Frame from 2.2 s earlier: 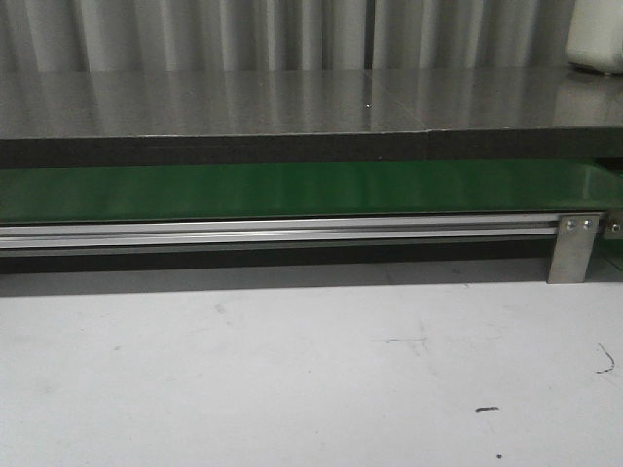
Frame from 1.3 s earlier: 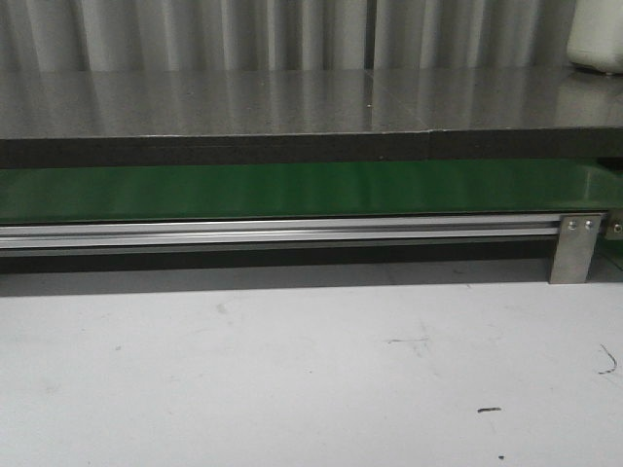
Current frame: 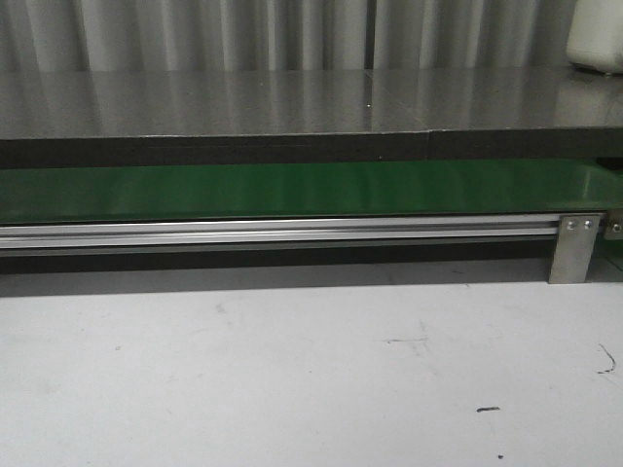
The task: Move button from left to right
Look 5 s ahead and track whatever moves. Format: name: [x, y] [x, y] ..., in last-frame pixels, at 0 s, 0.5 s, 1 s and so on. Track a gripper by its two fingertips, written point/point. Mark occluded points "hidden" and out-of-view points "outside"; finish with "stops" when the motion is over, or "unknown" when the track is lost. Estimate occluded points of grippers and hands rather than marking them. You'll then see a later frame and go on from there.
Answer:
black push button with orange cap: hidden hidden [6, 182] [43, 184] [87, 183] [131, 182] [175, 181] [219, 179] [263, 178] [307, 177] [352, 176]

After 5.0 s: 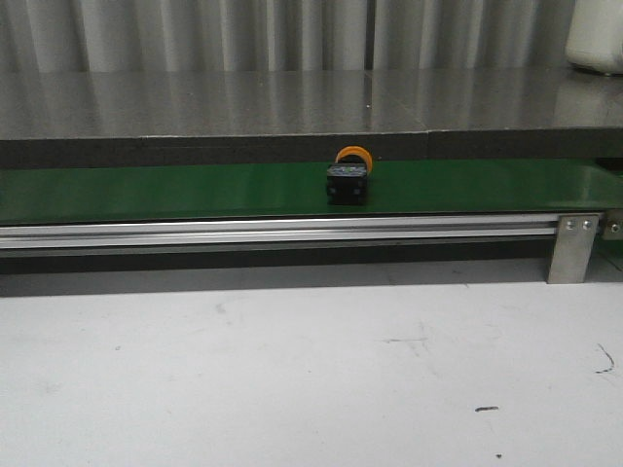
black push button with orange cap: [349, 176] [393, 175] [437, 174] [470, 173] [498, 172] [572, 116] hidden hidden hidden hidden hidden
black robot gripper: outside [603, 19]/[621, 21] [540, 62]/[606, 63] [493, 124]/[566, 125] [474, 178]/[522, 180] [539, 129]/[588, 132] outside outside outside outside outside

